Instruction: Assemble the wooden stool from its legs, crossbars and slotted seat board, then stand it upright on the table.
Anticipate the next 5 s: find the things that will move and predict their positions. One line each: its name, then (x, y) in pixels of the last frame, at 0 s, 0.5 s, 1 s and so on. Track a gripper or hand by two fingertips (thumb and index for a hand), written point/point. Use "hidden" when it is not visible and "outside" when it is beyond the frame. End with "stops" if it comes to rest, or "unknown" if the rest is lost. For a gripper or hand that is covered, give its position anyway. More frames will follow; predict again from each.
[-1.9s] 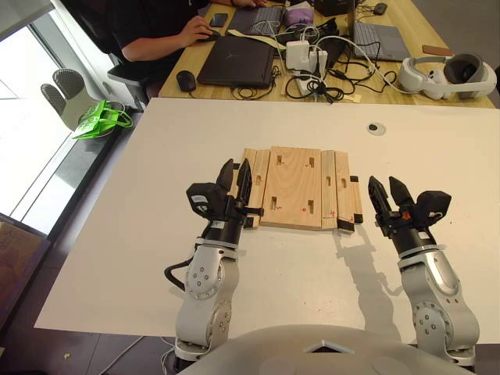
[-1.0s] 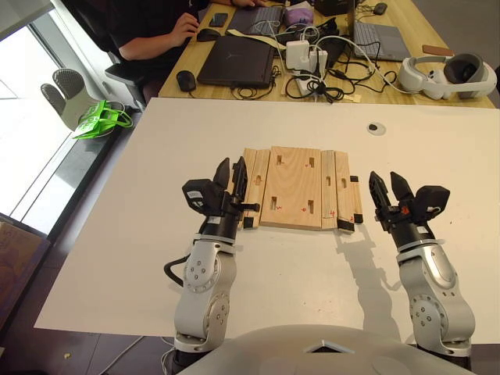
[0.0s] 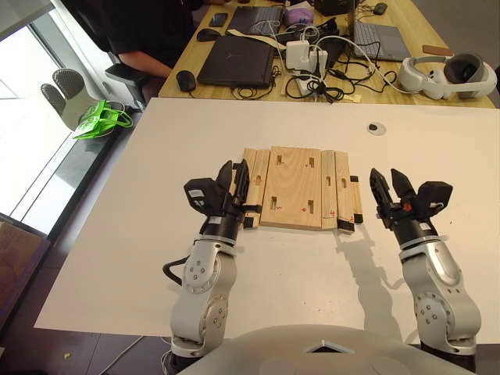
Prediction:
short wooden crossbar with black ends: (232, 187) hidden (232, 187) (232, 187) (232, 186) (233, 185) (233, 185) (233, 186) (248, 172) (273, 149) (297, 126)
short wooden crossbar with black ends: (355, 199) (355, 199) (355, 199) (355, 199) (356, 199) (358, 199) (363, 198) (368, 197) stops
wooden leg marked 2 with black tip: (344, 191) (344, 191) (344, 191) (344, 191) (344, 191) (346, 190) (351, 189) (355, 189) stops
wooden leg marked 4: (329, 190) (329, 190) (329, 190) (329, 190) (329, 190) (331, 189) (336, 188) (340, 188) stops
slotted wooden seat board: (293, 187) (293, 187) (293, 187) (293, 187) (293, 187) (295, 187) (300, 187) (305, 187) stops
wooden leg marked 1 with black tip: (257, 189) (257, 189) (257, 189) (257, 189) (257, 189) (259, 188) (263, 189) (268, 190) stops
wooden leg marked 3: (242, 188) (242, 188) (242, 188) (242, 188) (242, 188) (244, 187) (249, 189) (253, 190) stops
left gripper: (231, 160)/(245, 159) (227, 119)/(245, 121) (221, 161)/(241, 161) (216, 175)/(237, 176) (214, 187)/(234, 188) (220, 190)/(237, 191) (223, 192)/(237, 193) (225, 194)/(238, 195) (239, 180)/(251, 184) (262, 155)/(273, 163) (285, 130)/(295, 142)
right gripper: (373, 168)/(391, 168) (355, 141)/(379, 139) (358, 141)/(391, 144) (361, 141)/(392, 146) (363, 142)/(393, 149) (363, 143)/(392, 150) (363, 142)/(392, 149) (363, 140)/(392, 148) (358, 131)/(383, 139) (349, 116)/(366, 125) (340, 101)/(350, 110)
hand on the left: outside (194, 17)/(195, 8) outside outside (205, 33)/(211, 27) (209, 37)/(216, 32) (209, 38)/(216, 33) (209, 40)/(216, 34) (208, 40)/(215, 33) stops

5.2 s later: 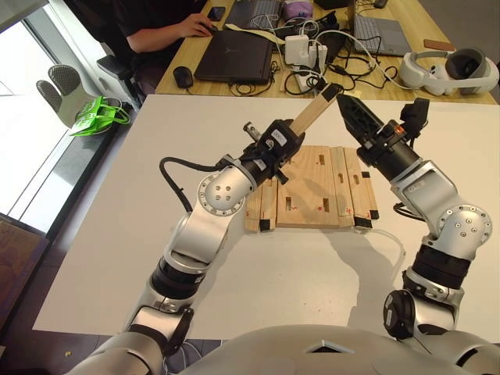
short wooden crossbar with black ends: (307, 116) (327, 122) (334, 124) (329, 133) (373, 137) (407, 147) (388, 148) (387, 135) (385, 121) (402, 153) (392, 162)
left gripper: (294, 120)/(304, 134) (311, 124)/(322, 139) (317, 127)/(329, 141) (323, 134)/(337, 157) (295, 126)/(316, 141) (260, 120)/(291, 121) (247, 107)/(278, 108) (226, 79)/(260, 80) (206, 51)/(243, 52) (228, 43)/(264, 45) (243, 63)/(277, 64)
right gripper: (337, 95)/(344, 105) (334, 91)/(342, 103) (339, 88)/(345, 98) (334, 97)/(341, 105) (383, 107)/(392, 113) (419, 120)/(428, 127) (400, 122)/(409, 128) (397, 106)/(407, 110) (394, 89)/(405, 92) (412, 128)/(423, 131) (403, 139)/(414, 143)

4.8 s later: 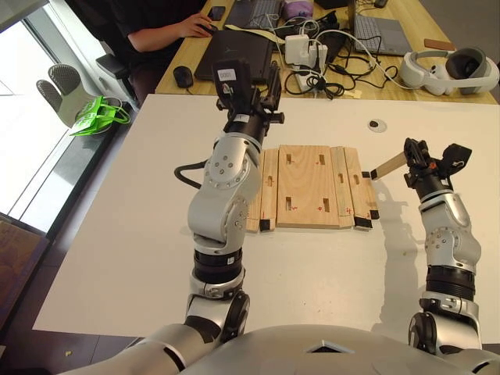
short wooden crossbar with black ends: (397, 162) (385, 162) (380, 165) (375, 168) (372, 160) (373, 163) (374, 163) (374, 163) (375, 162) (373, 161) (371, 159)
short wooden crossbar with black ends: (370, 195) (370, 195) (369, 195) (368, 195) (374, 195) (378, 195) (379, 194) (379, 194) (380, 194) (382, 192) (384, 191)
right gripper: (407, 139)/(418, 143) (398, 139)/(407, 144) (392, 143)/(401, 148) (387, 147)/(395, 152) (378, 136)/(387, 138) (374, 144)/(384, 144) (384, 137)/(396, 135) (395, 130)/(408, 127) (395, 146)/(409, 141) (386, 146)/(398, 141) (377, 145)/(386, 141)

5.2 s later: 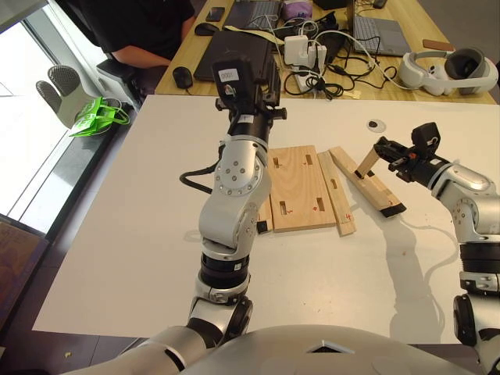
left gripper: (240, 59)/(274, 60) (240, 58)/(274, 59) (240, 59)/(274, 60) (240, 61)/(275, 61) (241, 62)/(276, 63) (241, 63)/(276, 63) (237, 69)/(271, 70) (235, 51)/(270, 52) (232, 48)/(267, 50) (240, 66)/(274, 68) (241, 65)/(275, 66)
right gripper: (373, 145)/(381, 141) (370, 130)/(378, 126) (411, 0)/(419, 0) (388, 49)/(395, 48) (366, 99)/(372, 97) (366, 123)/(373, 120) (443, 2)/(450, 0) (408, 103)/(413, 102) (402, 112)/(406, 112) (399, 136)/(404, 135) (361, 138)/(367, 135)

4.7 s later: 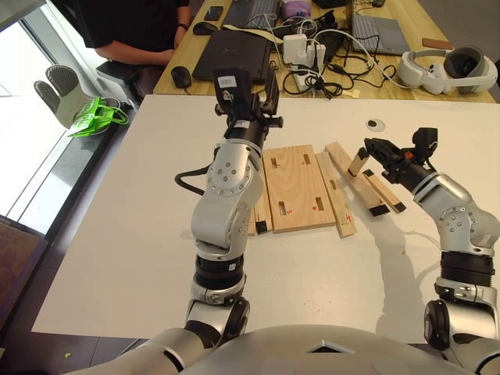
short wooden crossbar with black ends: (359, 162) (365, 159) (370, 159) (322, 180) (322, 180) (322, 180) (333, 171) (352, 156) (371, 142) (367, 155) (368, 170)
wooden leg marked 2 with black tip: (356, 179) (356, 179) (356, 179) (349, 178) (349, 178) (349, 178) (350, 164) (352, 141) (354, 119) (338, 126) (333, 138)
left gripper: (238, 66)/(273, 68) (242, 64)/(276, 65) (241, 67)/(275, 67) (237, 69)/(272, 70) (241, 67)/(274, 68) (245, 65)/(276, 66) (263, 66)/(290, 64) (290, 67)/(312, 62) (318, 68)/(333, 60) (335, 66)/(349, 56) (338, 82)/(352, 75)
right gripper: (364, 141)/(370, 138) (359, 136)/(365, 134) (380, 137)/(384, 134) (353, 109)/(359, 106) (347, 128)/(352, 128) (341, 148)/(346, 150) (341, 140)/(345, 145) (345, 114)/(350, 122) (350, 88)/(354, 100) (330, 95)/(336, 106) (323, 107)/(328, 117)
hand on the left: (173, 52)/(172, 59) (173, 53)/(172, 60) (163, 48)/(160, 55) (154, 48)/(150, 55) (162, 46)/(159, 53) (170, 45)/(169, 51) (172, 44)/(172, 50) (171, 43)/(172, 50) (170, 43)/(172, 49) (172, 45)/(172, 51) (173, 49)/(171, 56)

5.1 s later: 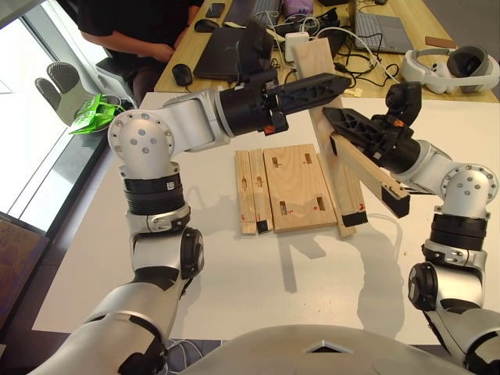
short wooden crossbar with black ends: (369, 173) (358, 182) (346, 146) (334, 111) (322, 75) (327, 105) (325, 104) (317, 98) (289, 86) (284, 130) (294, 147)
wooden leg marked 2 with black tip: (334, 139) (324, 139) (305, 120) (287, 100) (268, 80) (278, 98) (275, 95) (269, 92) (240, 82) (237, 127) (249, 145)
left gripper: (338, 87)/(352, 80) (333, 95)/(344, 90) (299, 80)/(313, 74) (266, 65)/(282, 58) (233, 51)/(252, 42) (253, 63)/(275, 57) (254, 62)/(276, 57) (248, 59)/(269, 55) (214, 50)/(235, 43) (216, 98)/(237, 91) (230, 114)/(249, 108)
right gripper: (323, 109)/(328, 118) (314, 117)/(320, 127) (326, 111)/(338, 123) (337, 105)/(356, 119) (348, 99)/(374, 115) (345, 102)/(370, 109) (342, 101)/(368, 108) (333, 102)/(362, 103) (342, 183)/(358, 162) (317, 243)/(322, 205) (302, 227)/(304, 195)
hand on the left: (173, 50)/(171, 57) (173, 52)/(170, 59) (183, 39)/(182, 42) (192, 27)/(194, 25) (202, 15)/(206, 8) (206, 12)/(212, 4) (209, 11)/(216, 3) (213, 12)/(219, 5) (199, 14)/(203, 8) outside (184, 38)/(181, 47)
hand on the right: (175, 44)/(177, 48) (177, 42)/(177, 47) outside outside outside outside outside outside outside outside (177, 32)/(181, 37)

